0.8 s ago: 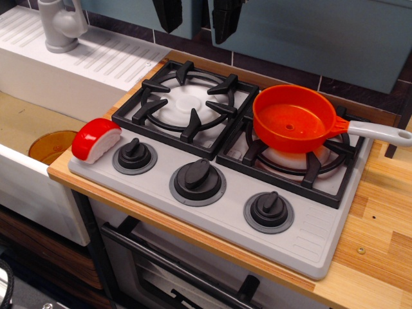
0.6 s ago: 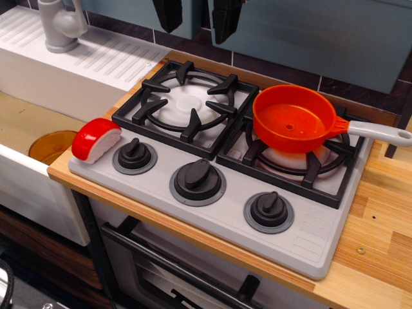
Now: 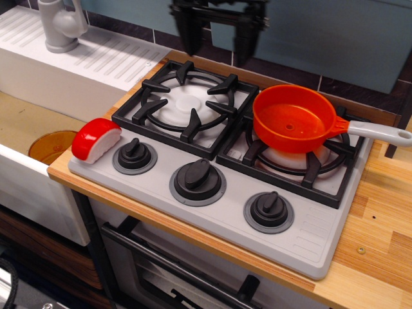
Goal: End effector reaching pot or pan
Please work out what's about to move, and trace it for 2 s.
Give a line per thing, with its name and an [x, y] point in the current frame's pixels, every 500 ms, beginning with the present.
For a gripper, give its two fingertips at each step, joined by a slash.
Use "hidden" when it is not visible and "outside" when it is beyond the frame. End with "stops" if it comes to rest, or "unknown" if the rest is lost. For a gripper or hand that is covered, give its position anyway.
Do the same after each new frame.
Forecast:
black robot gripper: [191, 55]/[241, 66] [227, 62]/[278, 74] [228, 82]/[278, 94] [229, 102]/[278, 114] [230, 121]/[278, 133]

